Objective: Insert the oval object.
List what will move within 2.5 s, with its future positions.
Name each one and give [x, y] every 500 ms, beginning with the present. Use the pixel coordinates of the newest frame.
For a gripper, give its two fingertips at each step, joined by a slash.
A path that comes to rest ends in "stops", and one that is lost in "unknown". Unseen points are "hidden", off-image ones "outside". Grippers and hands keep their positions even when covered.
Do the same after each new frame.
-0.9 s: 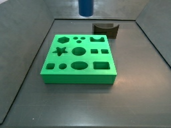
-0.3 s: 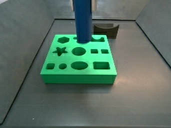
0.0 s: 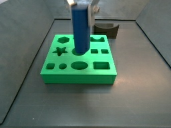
blue oval peg: [81, 29] [79, 38] [78, 51] [78, 54] [78, 57] [79, 58]
robot gripper: [73, 21]/[91, 26] [73, 32]/[87, 38] [75, 44]/[83, 52] [76, 48]/[81, 57] [77, 52]/[79, 62] [78, 54]/[78, 65]

